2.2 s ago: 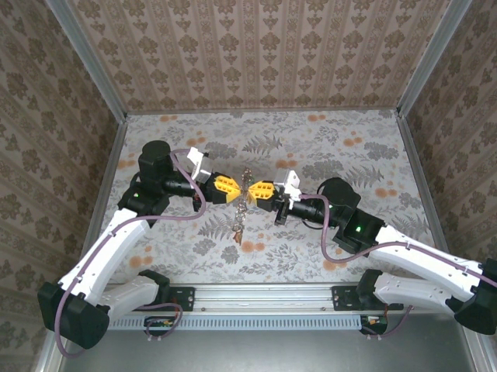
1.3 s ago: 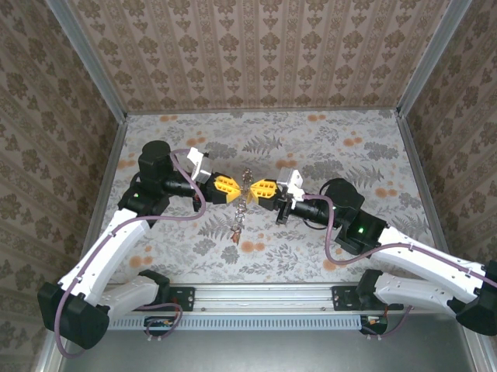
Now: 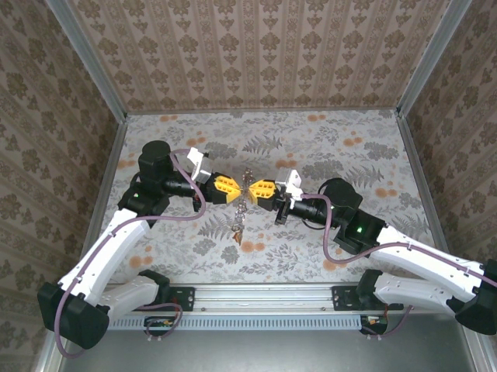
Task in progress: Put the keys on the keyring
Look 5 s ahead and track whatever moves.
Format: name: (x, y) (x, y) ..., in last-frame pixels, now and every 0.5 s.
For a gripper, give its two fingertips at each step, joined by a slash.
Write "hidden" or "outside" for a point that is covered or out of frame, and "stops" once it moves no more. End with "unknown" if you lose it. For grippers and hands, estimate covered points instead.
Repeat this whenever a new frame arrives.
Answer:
key with red tag: (238, 237) (238, 236) (236, 236) (236, 236) (238, 237) (240, 236) (242, 233) (248, 239) (246, 242) (239, 240) (234, 238)

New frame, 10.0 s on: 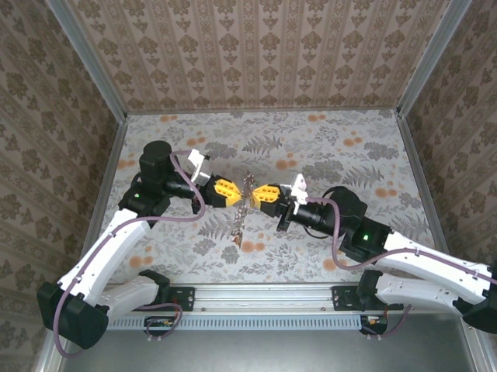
key with red tag: (237, 241) (230, 245) (226, 243) (225, 242) (224, 242) (226, 242) (228, 242) (222, 242) (223, 242) stops
key with yellow tag: (252, 200) (247, 211) (244, 210) (243, 207) stops
robot's right gripper: (253, 193)/(254, 193) (251, 205)/(251, 205) (246, 202)/(246, 202) (244, 201)/(244, 201) stops

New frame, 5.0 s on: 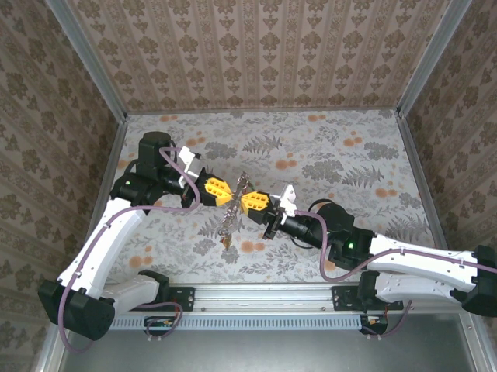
robot's right gripper: (243, 199)/(243, 198) (243, 198)/(243, 198) (243, 198)/(243, 198) (243, 197)/(244, 197) (242, 197)/(242, 197) (240, 195)/(240, 195) (238, 195)/(238, 195) (235, 195)/(235, 195) (234, 197)/(234, 197) (235, 201)/(235, 201) (240, 210)/(244, 202)

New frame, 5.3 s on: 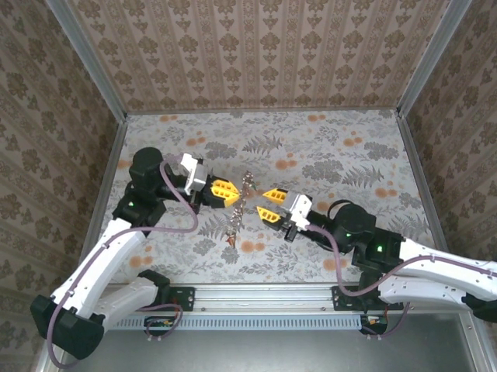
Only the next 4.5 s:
metal holder with keyrings: (240, 205) (246, 210) (247, 214) (248, 216) (252, 211) (257, 206) stops
key with red tag: (231, 241) (239, 254) (242, 257) (245, 259) (250, 253) (256, 245) (262, 244) (261, 244) stops
key with yellow tag: (240, 203) (245, 212) (247, 217) (248, 218) (252, 214) (256, 209) stops
robot's left gripper: (239, 195)/(239, 195) (242, 205)/(242, 205) (243, 210)/(243, 210) (245, 212)/(245, 212) (241, 201)/(241, 210) (248, 203)/(248, 211) (252, 202)/(252, 207) (253, 198)/(254, 205) (256, 202)/(256, 202) (254, 205)/(254, 205)
robot's right gripper: (257, 207)/(263, 196) (250, 218)/(254, 205) (250, 219)/(254, 208) (247, 214)/(248, 212) (258, 199)/(258, 199) (258, 202)/(258, 202) (260, 203)/(260, 203) (260, 203)/(260, 203) (260, 202)/(260, 202) (258, 206)/(258, 204)

